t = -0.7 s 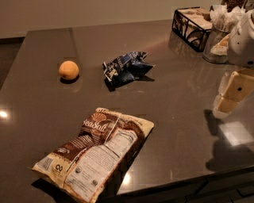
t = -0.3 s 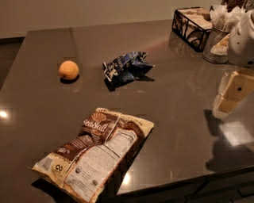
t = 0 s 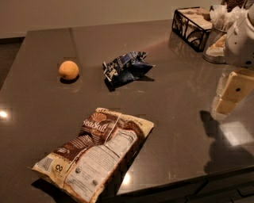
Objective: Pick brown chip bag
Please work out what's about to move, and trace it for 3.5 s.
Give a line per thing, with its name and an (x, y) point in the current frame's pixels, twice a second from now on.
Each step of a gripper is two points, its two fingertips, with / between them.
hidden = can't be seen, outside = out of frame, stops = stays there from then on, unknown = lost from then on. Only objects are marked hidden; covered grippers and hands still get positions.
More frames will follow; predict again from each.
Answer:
brown chip bag: (94, 153) (94, 153) (94, 153) (94, 153) (94, 153) (94, 152) (97, 156) (95, 142)
robot gripper: (207, 53)/(215, 118) (180, 65)/(202, 137) (152, 82)/(186, 157) (126, 101)/(169, 174) (112, 116)/(153, 179) (107, 133)/(136, 173) (112, 142)/(122, 153) (120, 119)/(128, 126)

